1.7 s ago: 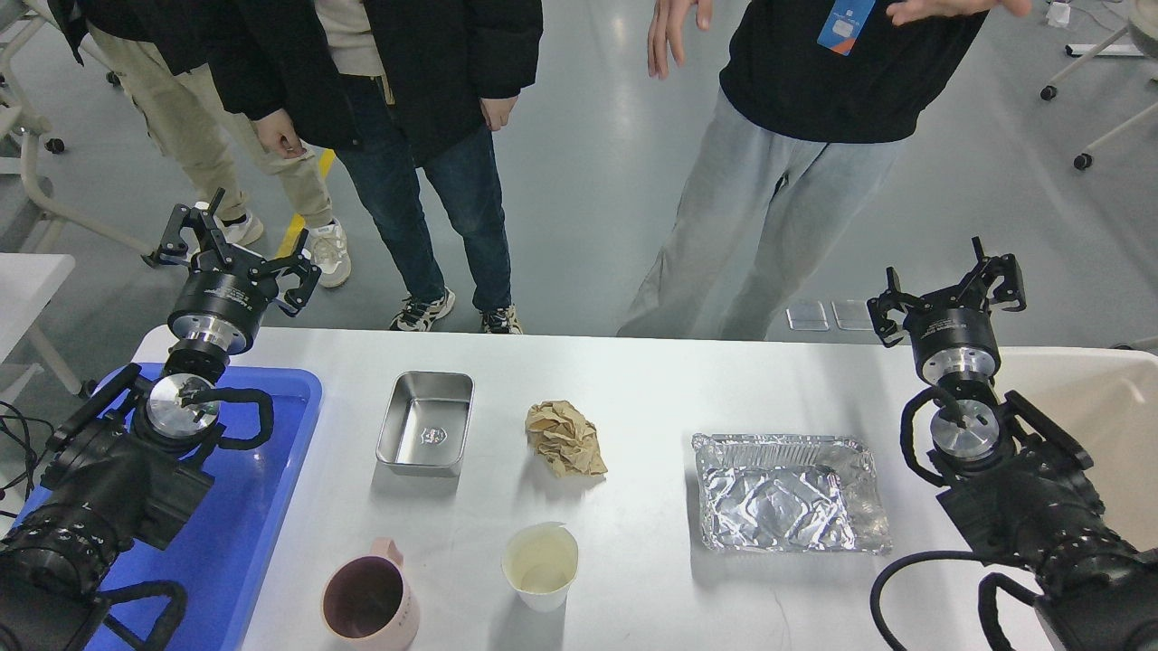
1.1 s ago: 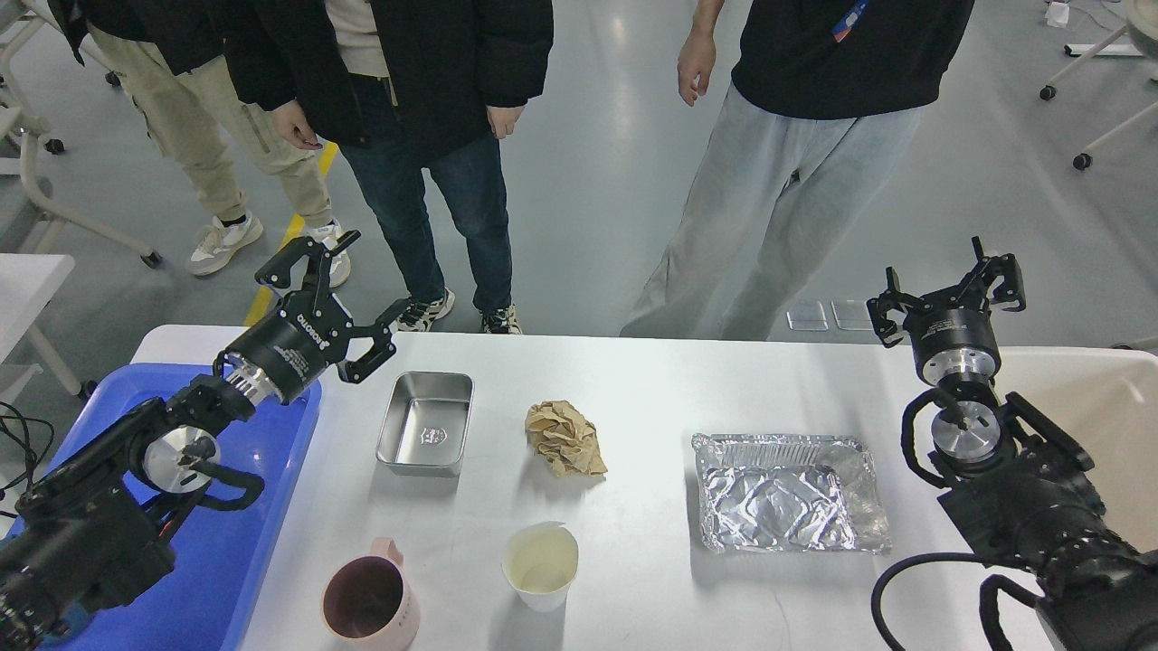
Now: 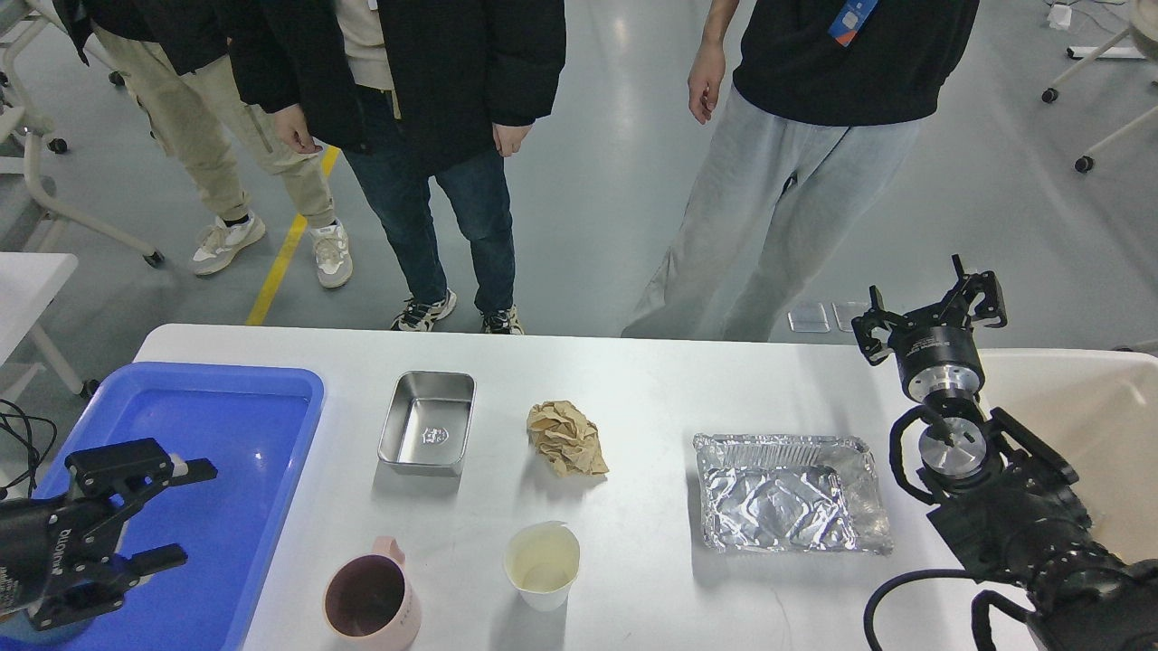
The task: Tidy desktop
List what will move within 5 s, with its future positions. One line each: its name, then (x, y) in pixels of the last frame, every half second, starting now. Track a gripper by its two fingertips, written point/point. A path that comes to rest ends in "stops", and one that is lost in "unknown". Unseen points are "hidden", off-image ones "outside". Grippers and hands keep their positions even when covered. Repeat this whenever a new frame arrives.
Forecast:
robot's left gripper: (217, 472)/(188, 549) (94, 508)/(27, 583) (48, 500)/outside (149, 422)/(81, 466) (165, 457)/(94, 490) (226, 445)/(160, 466) (243, 431)/(185, 451) (255, 436)/(195, 437) (286, 482)/(225, 482) (317, 531)/(255, 529) (360, 576)/(302, 569)
robot's right gripper: (950, 253)/(876, 282) (923, 260)/(852, 291) (896, 264)/(828, 296) (897, 263)/(829, 295) (897, 264)/(829, 295) (897, 258)/(828, 290) (896, 257)/(827, 289) (896, 256)/(827, 288) (896, 260)/(827, 292) (881, 255)/(814, 289) (885, 254)/(818, 289)

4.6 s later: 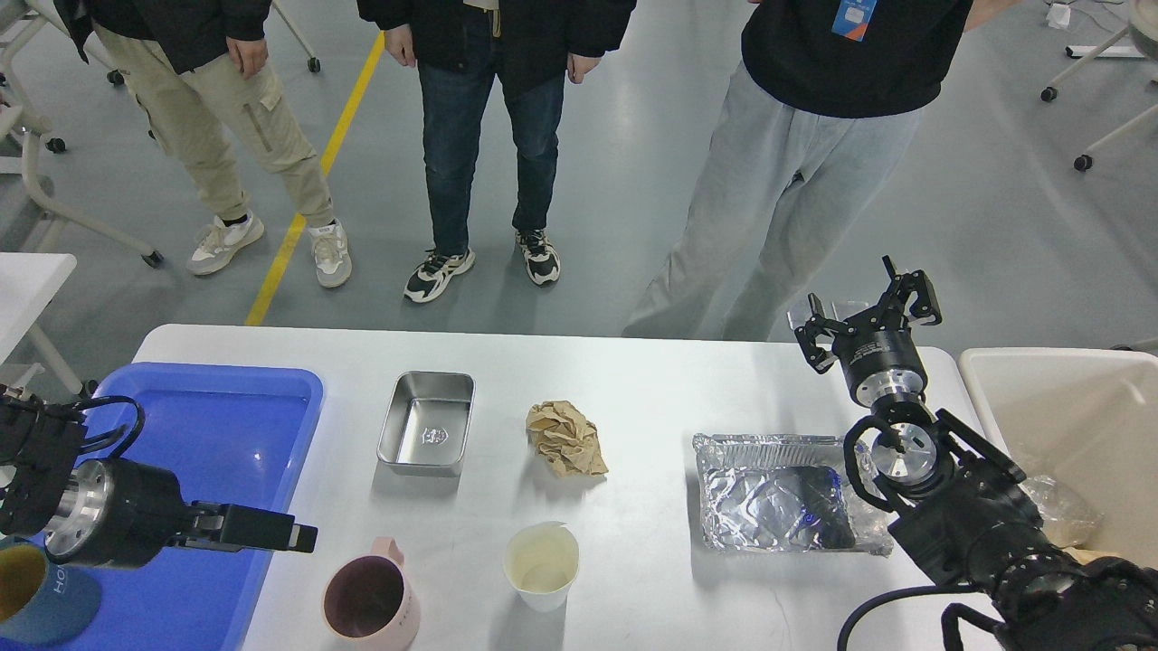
pink mug: (371, 599) (371, 599) (371, 599) (371, 599) (366, 613) (318, 603) (251, 620) (198, 648) (187, 583) (172, 514) (148, 468)
robot's left gripper: (319, 539)/(257, 536) (367, 582)/(309, 574) (357, 602)/(309, 595) (344, 596)/(329, 593) (357, 600)/(355, 599) (291, 571)/(287, 570) (203, 597)/(199, 596) outside (156, 562)/(151, 561) (134, 475)/(129, 474) (121, 414)/(116, 414)

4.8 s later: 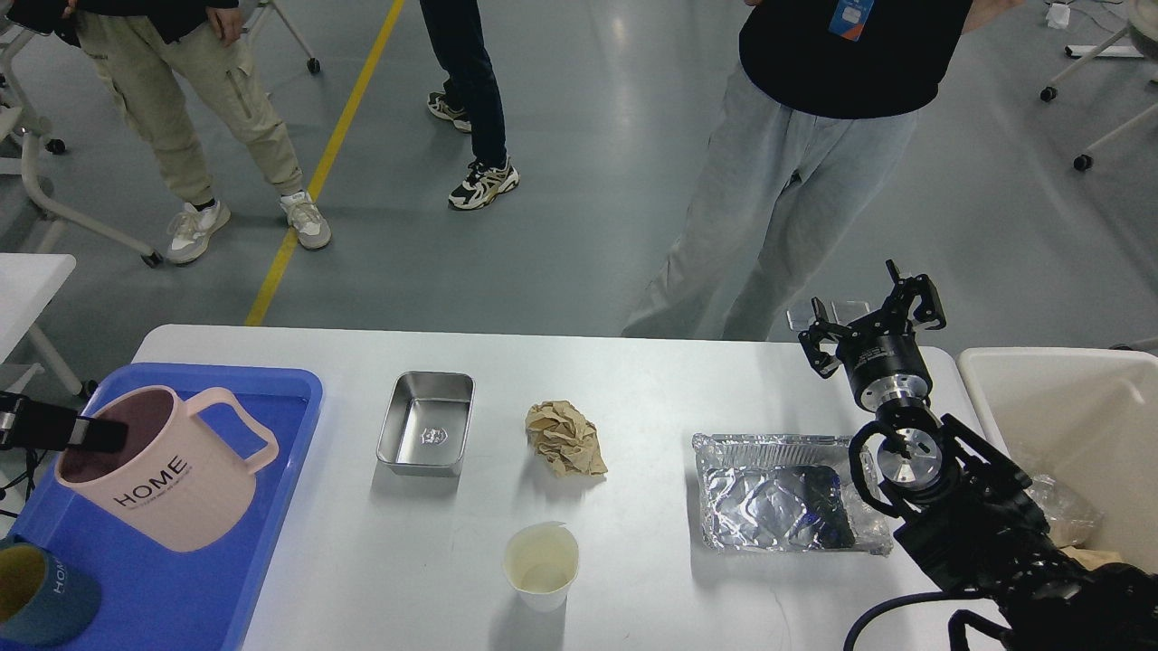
pink mug: (165, 468) (111, 467) (87, 489) (119, 536) (180, 551) (211, 544) stops
robot's left gripper: (129, 422)/(123, 421) (57, 425)/(51, 426) (21, 492)/(13, 494) (66, 540)/(56, 544) (104, 547)/(62, 568) (156, 547)/(111, 567) (136, 517)/(91, 536) (81, 370)/(33, 387) (79, 343)/(29, 358) (160, 335)/(110, 349) (274, 357)/(234, 372)
robot's right gripper: (884, 258)/(818, 293) (884, 258)/(817, 293) (884, 251)/(817, 286) (882, 249)/(815, 284) (880, 248)/(813, 283) (873, 245)/(806, 280) (864, 243)/(798, 280) (863, 242)/(797, 279) (861, 242)/(796, 278) (860, 234)/(794, 271) (857, 232)/(791, 270)

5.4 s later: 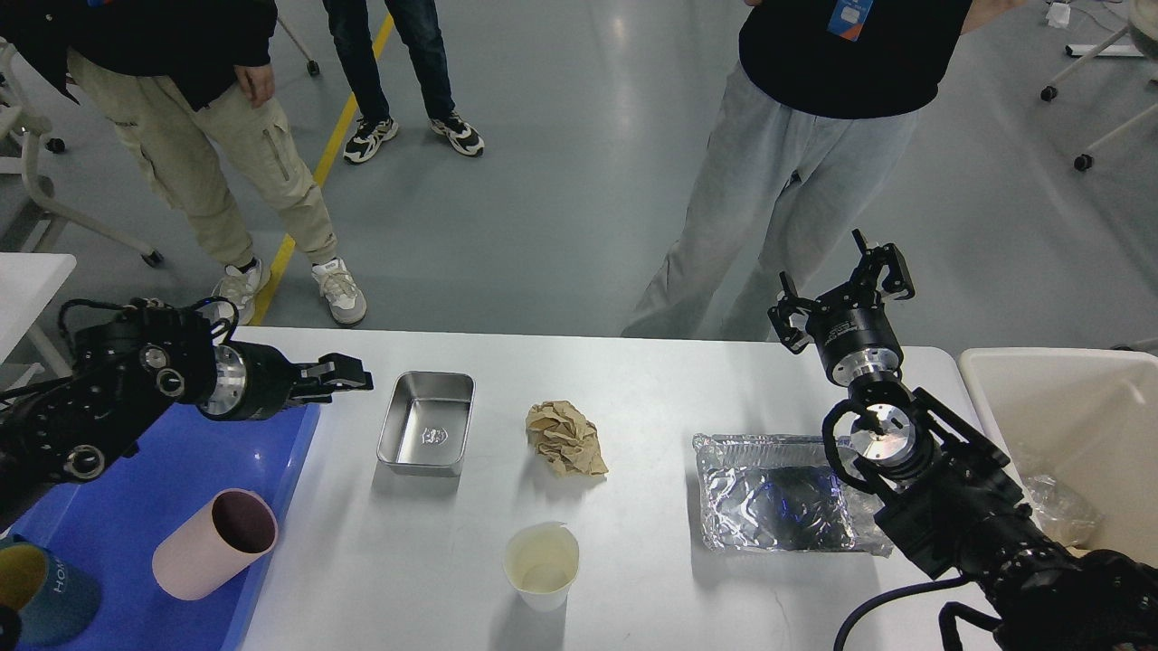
small steel tray: (427, 423) (427, 423) (427, 423) (434, 423) (457, 420) (393, 403) (283, 408) (211, 400) (152, 351) (136, 376) (120, 402)
robot's left gripper: (365, 376)/(327, 389) (407, 400)/(368, 406) (404, 414)/(371, 416) (399, 430)/(397, 430) (435, 419)/(435, 419) (355, 399)/(355, 399) (221, 414)/(221, 414) (177, 405)/(177, 405) (92, 342)/(92, 342) (96, 365)/(96, 365) (66, 417)/(66, 417)

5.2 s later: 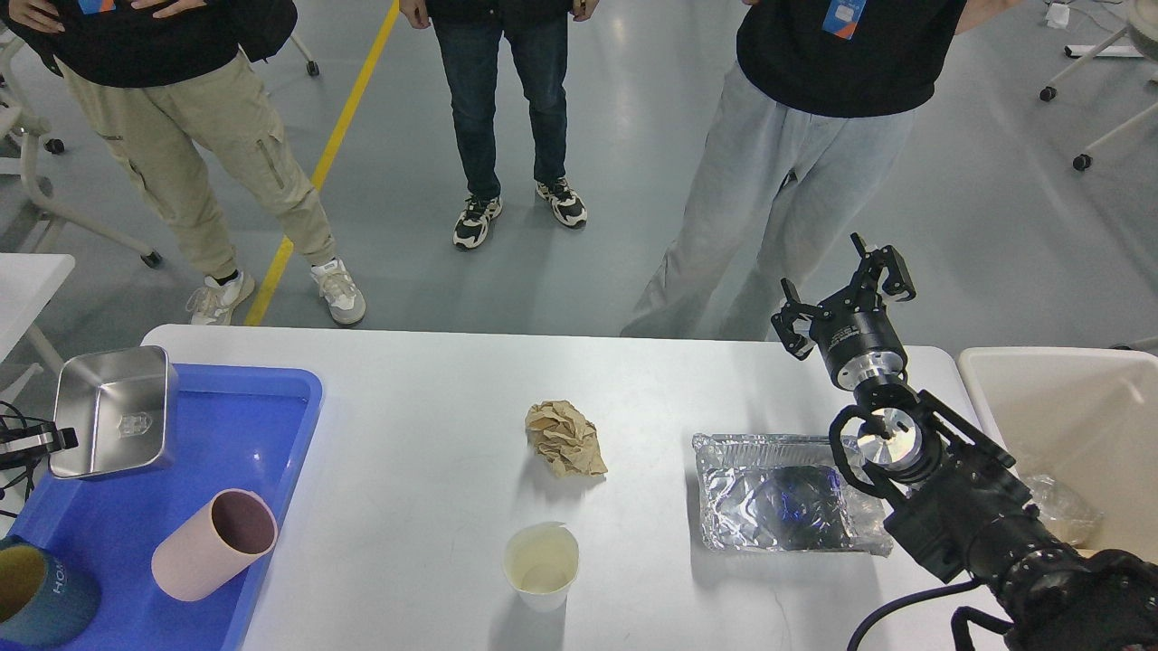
small steel tray: (114, 412) (133, 433) (150, 447) (166, 461) stops
robot's left gripper: (67, 436)/(67, 436) (111, 463)/(110, 463) (109, 475)/(101, 479) (129, 463)/(101, 478) (214, 366)/(184, 395) (248, 140)/(242, 199) (269, 147)/(304, 216) (232, 203)/(299, 251) (228, 235)/(295, 280) (223, 252)/(290, 297) (218, 253)/(285, 298)
robot's right gripper: (850, 232)/(787, 273) (864, 234)/(801, 275) (864, 231)/(801, 272) (867, 228)/(804, 270) (864, 225)/(801, 267) (850, 227)/(790, 272) (832, 211)/(780, 264) (837, 201)/(819, 265) (829, 331)/(868, 373) (849, 456)/(904, 463) (847, 477)/(903, 472)

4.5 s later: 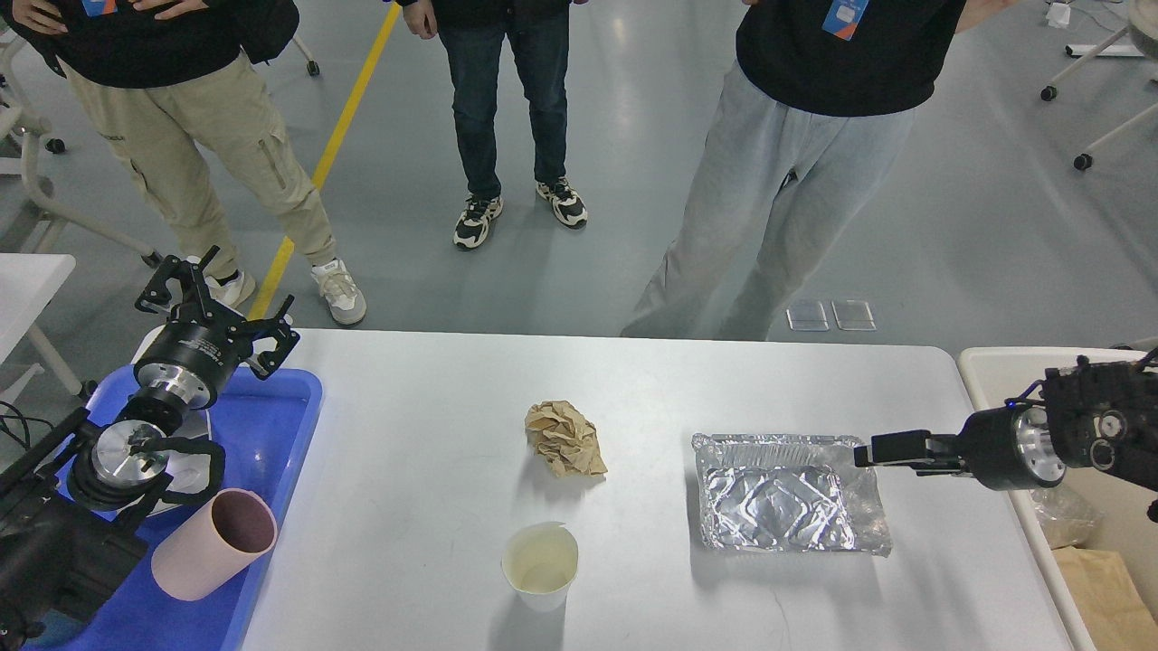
aluminium foil tray: (791, 494) (791, 494) (791, 494) (791, 494) (791, 494) (791, 494) (791, 494) (787, 494) (789, 493) (796, 491) (779, 451)
robot's left gripper: (223, 252)/(290, 297) (218, 253)/(284, 298) (207, 257)/(274, 303) (212, 280)/(278, 325) (210, 278)/(276, 323) (211, 279)/(277, 324) (203, 296)/(268, 340) (197, 301)/(262, 345) (195, 300)/(261, 345) (195, 301)/(261, 345) (189, 318)/(255, 362)
robot's right gripper: (848, 458)/(903, 465) (852, 473)/(908, 469) (1048, 466)/(1121, 481) (1155, 525)/outside outside (1022, 415)/(1088, 435) (856, 441)/(914, 446) (815, 483)/(863, 481) (842, 501)/(850, 500) (858, 502)/(858, 502) (846, 456)/(846, 456)

